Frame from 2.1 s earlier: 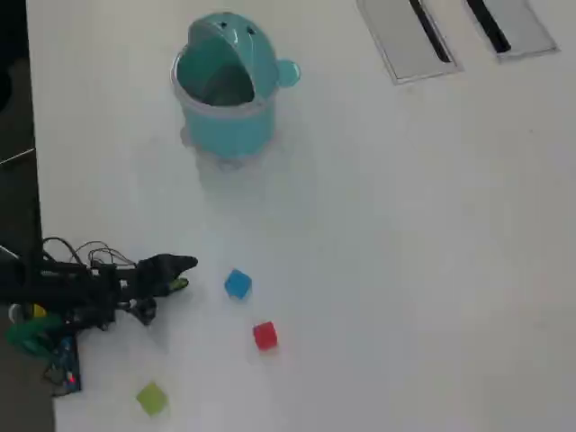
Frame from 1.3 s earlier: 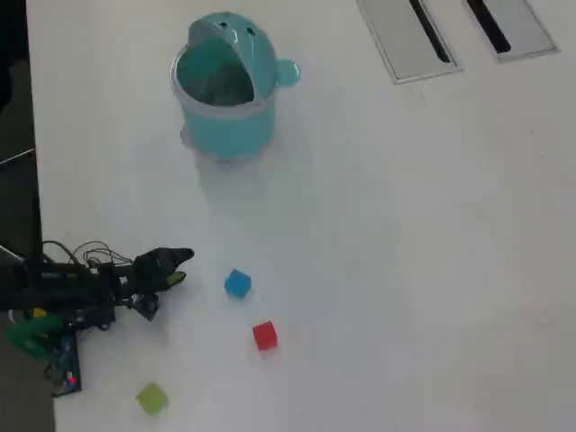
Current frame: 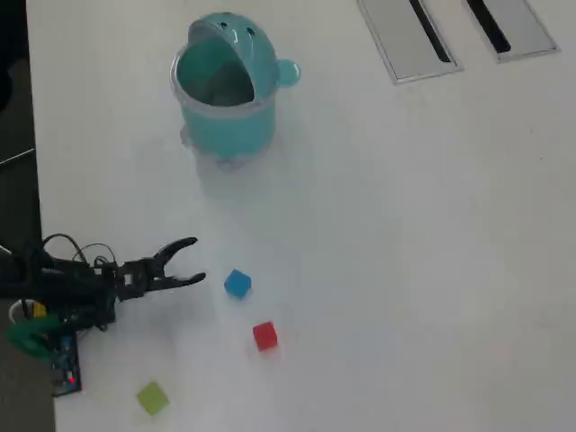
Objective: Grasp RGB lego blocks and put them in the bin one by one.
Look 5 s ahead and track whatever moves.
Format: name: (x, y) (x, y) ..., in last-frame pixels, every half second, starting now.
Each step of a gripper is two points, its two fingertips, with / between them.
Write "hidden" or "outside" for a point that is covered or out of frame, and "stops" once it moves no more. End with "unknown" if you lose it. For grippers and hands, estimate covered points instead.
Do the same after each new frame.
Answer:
red block: (265, 336) (265, 336) (265, 336) (265, 336) (265, 336) (271, 341) (278, 333) (267, 264) (224, 185) (191, 151) (168, 111)
gripper: (201, 246)/(204, 266) (217, 250)/(220, 267) (229, 283)/(231, 298) (257, 312)/(259, 327) (259, 333)/(261, 349) (269, 340)/(272, 355) (287, 332)/(287, 342) (280, 264)/(281, 275) (224, 171)/(230, 181) (193, 143)/(201, 151) (166, 100)/(176, 104)

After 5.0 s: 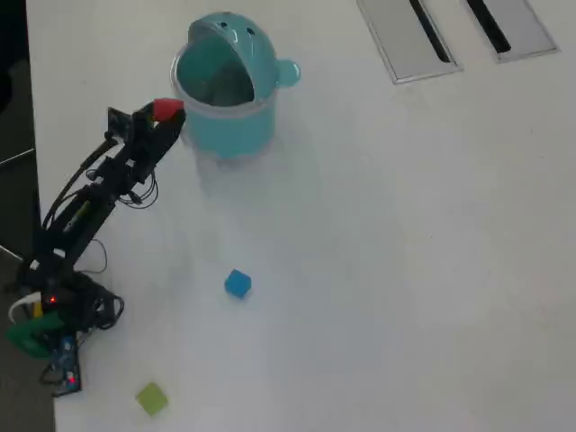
red block: (168, 111) (177, 67) (197, 63) hidden hidden hidden hidden hidden hidden hidden hidden
gripper: (166, 100)/(176, 104) (173, 58)/(183, 60) (201, 62)/(210, 65) (195, 45)/(212, 49) (189, 66)/(204, 69) (170, 75)/(185, 78) (143, 73)/(161, 79) (137, 73)/(156, 81) (167, 104)/(183, 117) (187, 143)/(198, 161) (242, 207)/(244, 228)

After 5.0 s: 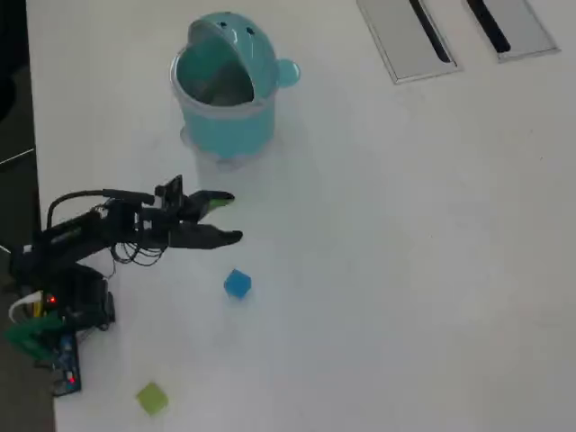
green block: (152, 399) (152, 399) (152, 399) (152, 399) (152, 399) (152, 399) (152, 399) (152, 399) (157, 402) (170, 396) (189, 372)
gripper: (242, 207)/(244, 228) (260, 257)/(258, 279) (254, 303)/(247, 324) (236, 343)/(224, 363) (217, 377)/(201, 396) (191, 401)/(173, 418) (168, 398)/(150, 414) (163, 391)/(145, 406) (159, 397)/(149, 406) (177, 395)/(168, 403) (200, 370)/(191, 380)

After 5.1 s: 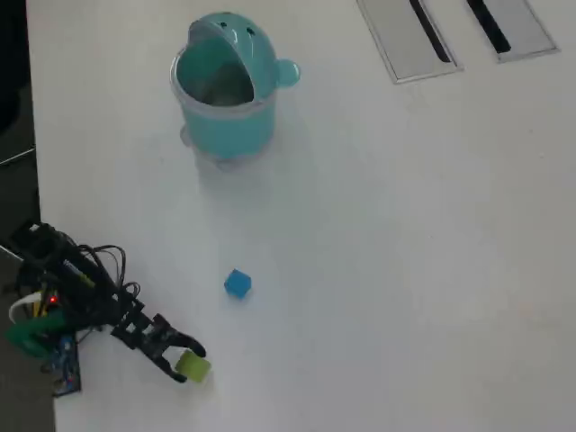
green block: (193, 366) (203, 328) (211, 289) (201, 233) (179, 162) (169, 113) (173, 73) (189, 59) hidden hidden hidden
gripper: (202, 362)/(194, 372) (210, 326)/(205, 337) (220, 285)/(218, 296) (212, 239)/(214, 250) (166, 146)/(176, 152) (155, 95)/(166, 100) (168, 62)/(178, 67) (185, 56)/(199, 62) (185, 72)/(201, 79) (192, 116)/(207, 125) (196, 171)/(208, 182)

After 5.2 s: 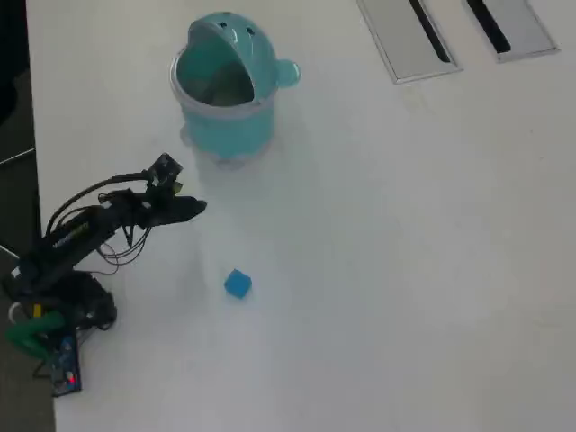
blue block: (238, 283) (238, 283) (238, 283) (238, 283) hidden (256, 286) (230, 223) (198, 144) (175, 78) (192, 61) (202, 51)
gripper: (188, 191)/(200, 201) (205, 220)/(214, 231) (217, 247)/(227, 258) (221, 271)/(234, 277) (239, 287)/(252, 295) (255, 285)/(263, 290) (240, 252)/(248, 256) (190, 121)/(199, 124) (174, 68)/(183, 71) (188, 49)/(198, 52) (198, 36)/(210, 42)

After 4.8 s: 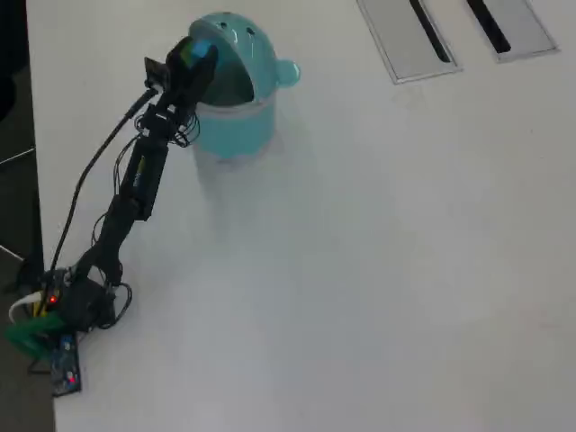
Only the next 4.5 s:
gripper: (198, 38)/(210, 42) (207, 38)/(217, 43) (208, 33)/(217, 39) (208, 50)/(220, 61) (188, 54)/(199, 67) (140, 62)/(154, 76) (150, 73)/(164, 90) (175, 117)/(183, 138) (203, 164)/(203, 182) (222, 217)/(218, 231)

